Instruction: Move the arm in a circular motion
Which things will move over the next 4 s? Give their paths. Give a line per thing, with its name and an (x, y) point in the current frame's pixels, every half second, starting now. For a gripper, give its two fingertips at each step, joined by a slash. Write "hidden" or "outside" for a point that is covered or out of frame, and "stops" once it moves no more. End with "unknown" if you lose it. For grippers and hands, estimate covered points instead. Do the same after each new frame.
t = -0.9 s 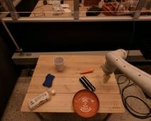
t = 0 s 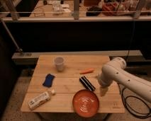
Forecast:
robot's right gripper: (105, 95)/(99, 78) (89, 97)/(80, 80) (73, 90)/(63, 75) (70, 82)/(61, 67) (82, 78)/(75, 64) (97, 78)/(91, 64) (111, 85)/(106, 70) (113, 92)/(106, 76) (100, 98)/(92, 81)

